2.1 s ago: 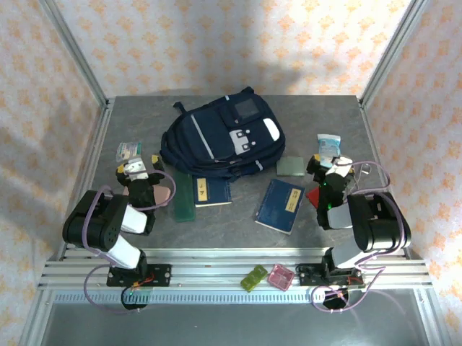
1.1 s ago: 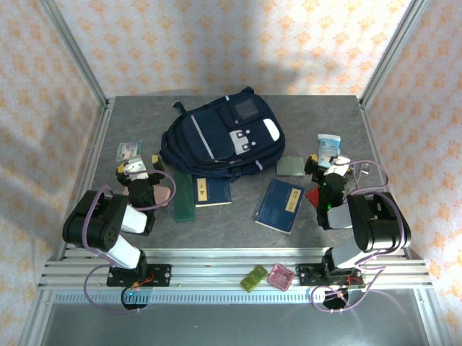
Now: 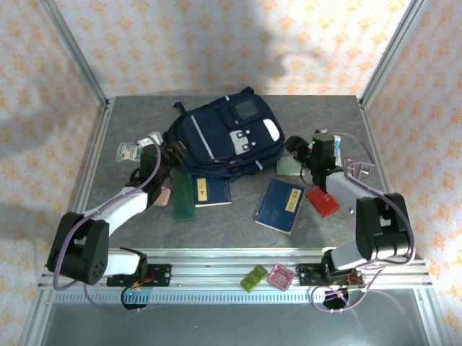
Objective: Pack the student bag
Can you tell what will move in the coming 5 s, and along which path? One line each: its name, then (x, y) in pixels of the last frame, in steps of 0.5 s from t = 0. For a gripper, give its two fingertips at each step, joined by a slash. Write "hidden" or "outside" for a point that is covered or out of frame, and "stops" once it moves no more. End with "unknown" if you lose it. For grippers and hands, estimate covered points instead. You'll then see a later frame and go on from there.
navy backpack: (224, 136) (222, 134) (231, 127) (245, 125) (247, 126) (245, 126) (244, 127) (244, 127) (244, 127) (243, 127) (236, 128)
left gripper: (177, 145)/(185, 150) (194, 158)/(200, 163) (204, 150)/(208, 155) (209, 136)/(213, 142) (218, 156)/(225, 161) (225, 163)/(239, 166) (233, 152)/(243, 156) (238, 151)/(242, 154) (240, 151)/(243, 154) (239, 152)/(242, 154) (227, 157)/(230, 159)
right gripper: (286, 142)/(290, 147) (268, 152)/(272, 155) (269, 135)/(271, 138) (276, 128)/(277, 131) (277, 126)/(279, 129) (274, 127)/(275, 130) (271, 128)/(273, 130) stops

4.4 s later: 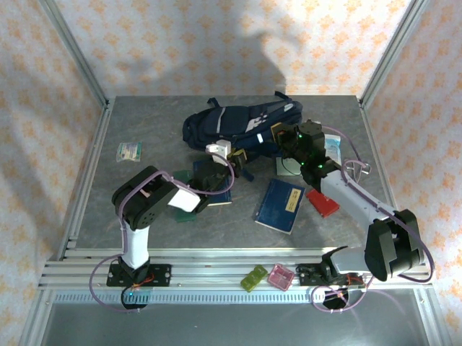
navy backpack: (244, 127) (237, 127) (231, 128) (227, 129) (226, 131) (230, 133) (229, 133) stops
left gripper: (242, 151)/(244, 154) (230, 156)/(232, 158) (218, 162)/(221, 163) (222, 163)/(224, 165) (234, 164)/(236, 166) (242, 167)/(244, 169) (243, 169)/(245, 171) (244, 170)/(246, 172) (245, 172)/(247, 174) (249, 174)/(251, 176) (240, 176)/(242, 178)
right gripper: (271, 128)/(273, 130) (272, 130)/(274, 133) (273, 132)/(275, 135) (276, 130)/(277, 133) (270, 134)/(272, 134) (249, 151)/(255, 146) (254, 143)/(261, 145) (260, 135)/(268, 143) (266, 127)/(274, 141) (257, 155)/(263, 154) (255, 165)/(258, 160)

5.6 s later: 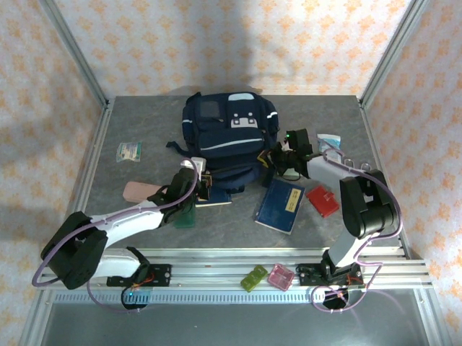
navy backpack: (230, 139) (222, 134) (222, 134) (222, 134) (222, 134) (221, 133) (218, 131) (217, 128) (216, 124) (218, 125) (219, 126)
left gripper: (209, 177)/(211, 179) (224, 172)/(226, 174) (248, 169)/(250, 171) (238, 169)/(240, 171) (228, 170)/(230, 172) (216, 169)/(218, 171) (195, 162)/(198, 164) (195, 159)/(197, 161) (205, 160)/(207, 163) (222, 174)/(223, 177) (238, 187)/(238, 191)
right gripper: (258, 157)/(261, 159) (262, 140)/(264, 143) (274, 125)/(277, 129) (268, 137)/(270, 140) (261, 150)/(263, 152) (255, 158)/(257, 161) (255, 151)/(258, 153) (259, 141)/(261, 143) (265, 134)/(267, 137) (274, 154)/(276, 157) (283, 173)/(285, 177)

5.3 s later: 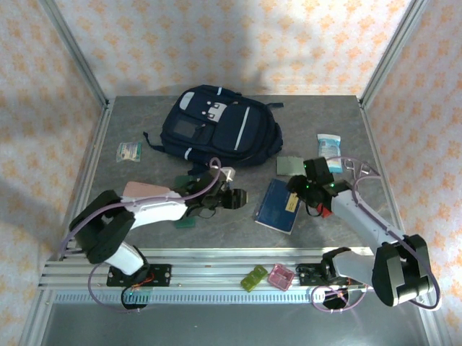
blue book with yellow label: (280, 206) (279, 202) (278, 198) (276, 195) (274, 188) (269, 173) (270, 160) (293, 157) (310, 155) (308, 157) (307, 160)
left gripper: (248, 195)/(248, 200) (264, 196)/(263, 201) (273, 196)/(272, 202) (273, 196)/(271, 201) (270, 192)/(268, 197) (262, 179)/(260, 184) (256, 166)/(255, 170) (257, 147)/(257, 154) (259, 133)/(259, 142) (264, 135)/(264, 142) (268, 138)/(269, 141)
right gripper: (288, 185)/(290, 190) (288, 194)/(291, 199) (288, 199)/(291, 203) (288, 196)/(290, 200) (285, 189)/(287, 194) (280, 174)/(281, 178) (279, 162)/(280, 166) (297, 160)/(299, 164) (311, 160)/(314, 163) (309, 162)/(312, 166) (308, 165)/(310, 169)

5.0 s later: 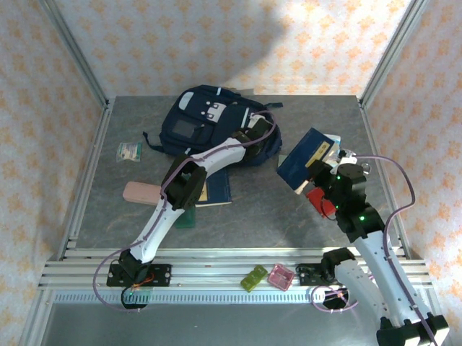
blue book with yellow label: (307, 160) (299, 157) (288, 151) (262, 134) (232, 131) hidden hidden hidden hidden hidden hidden
blue book with yellow label: (212, 183) (212, 183) (212, 183) (212, 183) (212, 183) (212, 183) (212, 183) (212, 183) (212, 183) (228, 196) (238, 204)
left gripper: (268, 138)/(269, 141) (264, 121)/(265, 124) (260, 105)/(261, 108) (252, 95)/(254, 98) (247, 93)/(249, 96) (248, 95)/(249, 98) (239, 109)/(241, 114) (224, 132)/(227, 139) (209, 154)/(212, 164) (208, 170)/(210, 179) (225, 193)/(225, 199)
right gripper: (308, 165)/(310, 169) (300, 161)/(302, 165) (291, 153)/(293, 157) (271, 134)/(273, 138) (243, 128)/(245, 131) (239, 125)/(241, 129) (231, 136)/(233, 140) (221, 155)/(223, 160) (211, 175)/(213, 180) (228, 194)/(230, 199) (240, 193)/(242, 199)

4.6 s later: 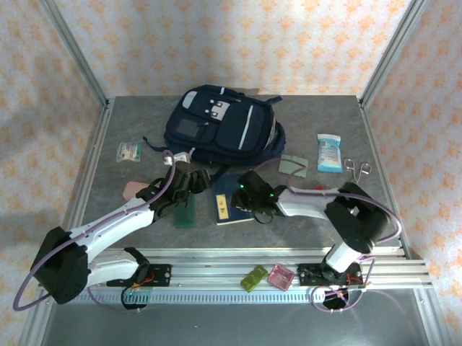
blue book with yellow label: (232, 199) (240, 205) (240, 205) (243, 204) (243, 202) (245, 193) (239, 192) (232, 194) (233, 191) (234, 168) (234, 144)
left gripper: (208, 173)/(211, 182) (229, 197)/(229, 203) (228, 200)/(228, 205) (230, 200)/(230, 205) (231, 200)/(231, 205) (226, 174)/(228, 181) (226, 141)/(224, 148) (229, 156)/(222, 167) (227, 154)/(221, 162) (221, 141)/(218, 148) (215, 128)/(215, 134)
right gripper: (232, 198)/(235, 203) (242, 192)/(244, 197) (252, 190)/(254, 197) (250, 194)/(253, 200) (248, 196)/(251, 202) (249, 190)/(251, 194) (242, 189)/(244, 192) (235, 190)/(238, 193) (236, 186)/(238, 190) (246, 174)/(247, 179) (256, 161)/(257, 167)

